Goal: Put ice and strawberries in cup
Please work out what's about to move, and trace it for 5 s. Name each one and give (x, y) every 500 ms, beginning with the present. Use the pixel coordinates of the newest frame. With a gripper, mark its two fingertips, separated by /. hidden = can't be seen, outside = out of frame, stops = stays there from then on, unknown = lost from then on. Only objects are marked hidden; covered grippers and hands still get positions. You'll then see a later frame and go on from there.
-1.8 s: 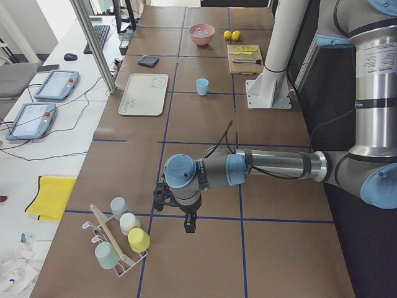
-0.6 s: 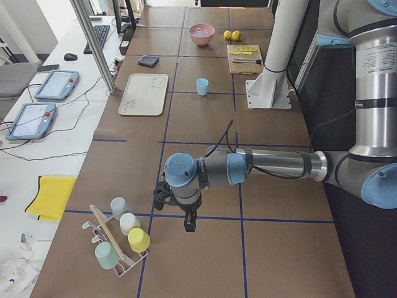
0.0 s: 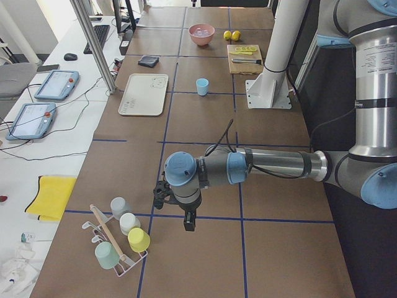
clear ice cube: (207, 34) (207, 34) (207, 34) (207, 34) (207, 34) (207, 34) (207, 33) (207, 32) (203, 30) (199, 28) (200, 40)
right gripper: (194, 6)/(194, 4) (197, 16)/(197, 15) (200, 22)/(200, 21) (202, 27)/(202, 26) (205, 32)/(205, 31) (206, 33)/(206, 32) (207, 33)/(207, 32) (207, 32)/(207, 31) (203, 30)/(203, 29) (199, 28)/(199, 27) (200, 40)/(200, 39)

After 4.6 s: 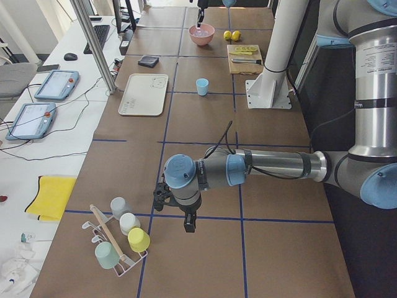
clear ice cube: (198, 27) (200, 43) (201, 59) (202, 75) hidden hidden hidden hidden hidden hidden hidden
right gripper: (198, 27)/(198, 26) (200, 43)/(200, 42) (201, 59)/(201, 58) (202, 75)/(202, 74) (202, 76)/(202, 74) (201, 76)/(201, 74) (201, 76)/(201, 74) (198, 60)/(198, 58) (197, 44)/(197, 42) (199, 39)/(199, 38) (201, 35)/(202, 33)

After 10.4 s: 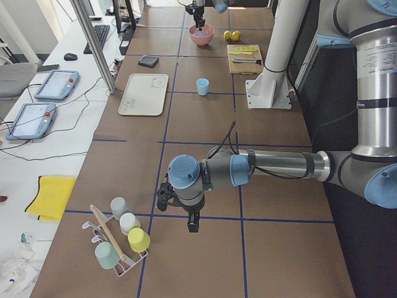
clear ice cube: (200, 31) (200, 30) (199, 29) (197, 28) (192, 29) (197, 50) (201, 67) (204, 76) (205, 80) hidden hidden
right gripper: (200, 31)/(201, 30) (200, 30)/(200, 29) (199, 29)/(200, 28) (196, 28)/(198, 28) (192, 29)/(193, 28) (197, 50)/(197, 48) (201, 67)/(201, 66) (204, 76)/(204, 75) (205, 80)/(205, 79) (204, 79)/(204, 77) (202, 73)/(202, 71)

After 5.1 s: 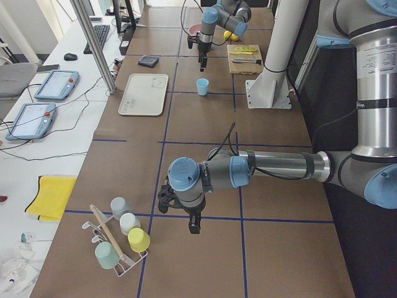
right gripper: (202, 71)/(202, 70) (201, 58)/(201, 57) (200, 45)/(200, 44) (199, 32)/(199, 31) (200, 32)/(201, 31) stops

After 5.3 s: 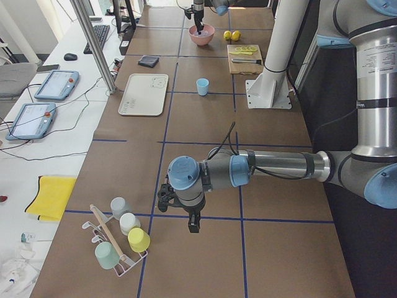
clear ice cube: (200, 35) (199, 30) (199, 38) (198, 49) (198, 59) (201, 69) (205, 78) hidden hidden hidden hidden
left gripper: (194, 232)/(194, 230) (194, 233)/(194, 231) (194, 232)/(194, 231) (193, 232)/(193, 230) (193, 232)/(193, 230) (193, 232)/(193, 230) (194, 232)/(194, 230) (194, 232)/(194, 230) (193, 231)/(193, 230) (189, 227)/(189, 225) (176, 214)/(177, 212)
right gripper: (199, 35)/(200, 34) (199, 29)/(200, 29) (198, 38)/(199, 37) (198, 48)/(198, 47) (198, 58)/(198, 57) (201, 68)/(201, 67) (205, 78)/(205, 77) (205, 80)/(205, 78) (200, 75)/(200, 73) (181, 52)/(181, 50) (172, 24)/(172, 22)

